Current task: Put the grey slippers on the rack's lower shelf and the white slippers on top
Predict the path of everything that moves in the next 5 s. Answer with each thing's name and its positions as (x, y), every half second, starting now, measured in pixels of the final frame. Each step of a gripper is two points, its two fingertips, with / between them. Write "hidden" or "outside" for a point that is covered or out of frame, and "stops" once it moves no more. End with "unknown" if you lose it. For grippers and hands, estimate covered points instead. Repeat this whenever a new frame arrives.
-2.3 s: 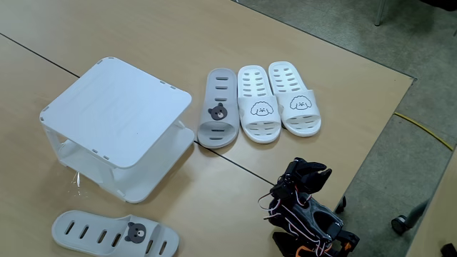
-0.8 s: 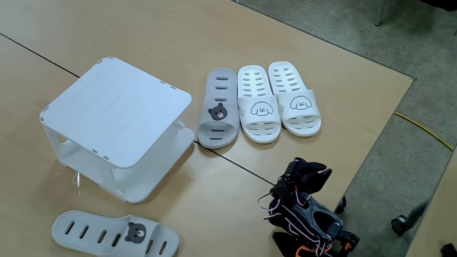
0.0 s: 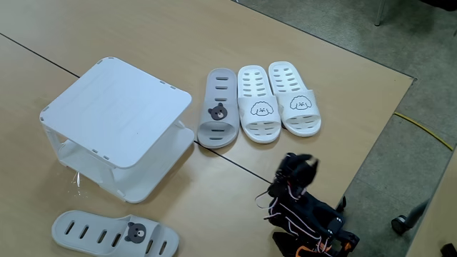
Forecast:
grey bear slipper: (115, 236) (115, 236) (115, 236) (115, 236) (115, 236) (115, 236) (116, 239) (143, 217) (176, 188) (159, 175) (124, 164)
gripper: (316, 154)/(316, 154) (216, 130)/(216, 130) (184, 222)/(184, 223) (155, 246)/(157, 252) (151, 234)/(155, 243) (130, 235)/(134, 245) (125, 230)/(125, 231) (158, 205)/(158, 205) (188, 168)/(188, 169) (170, 158)/(170, 158) (131, 152)/(131, 152)

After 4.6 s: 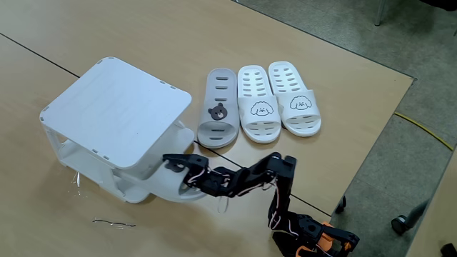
grey bear slipper: (154, 173) (117, 162) (112, 157) (115, 160) stops
grey bear slipper: (219, 109) (219, 109) (219, 109) (219, 109) (219, 109) (219, 109) (219, 109) (219, 109) (219, 109) (218, 103) (219, 79)
gripper: (163, 155)/(163, 155) (123, 147)/(123, 148) (116, 135)/(116, 138) (127, 147)/(130, 159) (151, 150)/(153, 162) (190, 164)/(190, 164) (204, 140)/(204, 140) (221, 122)/(220, 127) (217, 109)/(215, 118) (217, 97)/(215, 105) (219, 80)/(219, 80)

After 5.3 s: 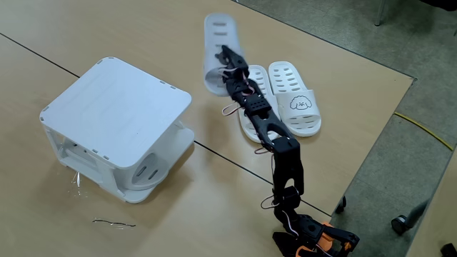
grey bear slipper: (223, 55) (232, 45) (236, 79) (239, 113) (234, 133) (212, 151) (189, 159) (164, 139) (152, 127) (151, 123) (156, 128)
gripper: (224, 46)/(224, 46) (236, 40)/(236, 41) (245, 101)/(245, 102) (246, 115)/(246, 115) (242, 126)/(242, 126) (213, 144)/(212, 145) (196, 153)/(196, 153) (168, 133)/(168, 134) (154, 115)/(154, 115) (155, 113)/(155, 126) (188, 117)/(188, 132)

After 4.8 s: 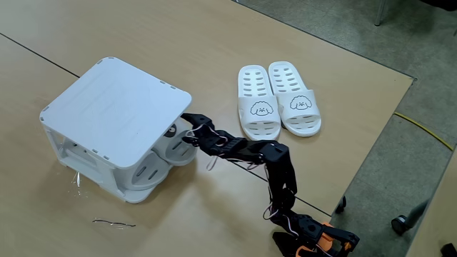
white dog slipper: (258, 104) (258, 104) (258, 104) (258, 104) (258, 104) (254, 98) (236, 87) (218, 76) (148, 145) (105, 131) (99, 123)
gripper: (179, 115)/(180, 130) (210, 121)/(210, 123) (225, 147)/(225, 147) (269, 118)/(267, 124) (266, 106)/(262, 115) (262, 89)/(262, 89) (272, 40)/(272, 41) (226, 63)/(226, 64) (152, 134)/(152, 135) (111, 110)/(111, 110) (106, 108)/(106, 111)

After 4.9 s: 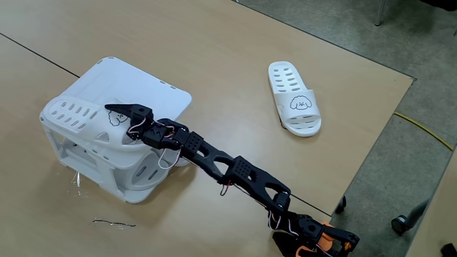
white dog slipper: (295, 99) (295, 99) (295, 99) (295, 99) (295, 99) (295, 99) (295, 98) (294, 96) (293, 93) (293, 85) (282, 52)
gripper: (106, 109)/(106, 110) (113, 101)/(114, 114) (124, 102)/(126, 116) (164, 109)/(165, 120) (209, 120)/(209, 120) (252, 134)/(252, 134) (310, 119)/(307, 125) (312, 106)/(307, 114) (299, 91)/(295, 99) (301, 85)/(301, 85) (303, 37)/(302, 37)

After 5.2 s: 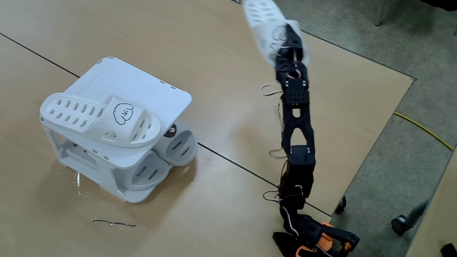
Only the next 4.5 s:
white dog slipper: (101, 121) (101, 121) (100, 121) (95, 124) stops
white dog slipper: (275, 33) (208, 55) (152, 76) (138, 88) (129, 95) stops
gripper: (285, 26)/(284, 27) (205, 46)/(205, 47) (165, 61)/(165, 62) (146, 79)/(146, 79) (147, 79)/(147, 80) (151, 79)/(152, 93) (189, 72)/(189, 85) (238, 95)/(238, 95) (282, 133)/(281, 133) (331, 167)/(331, 167)

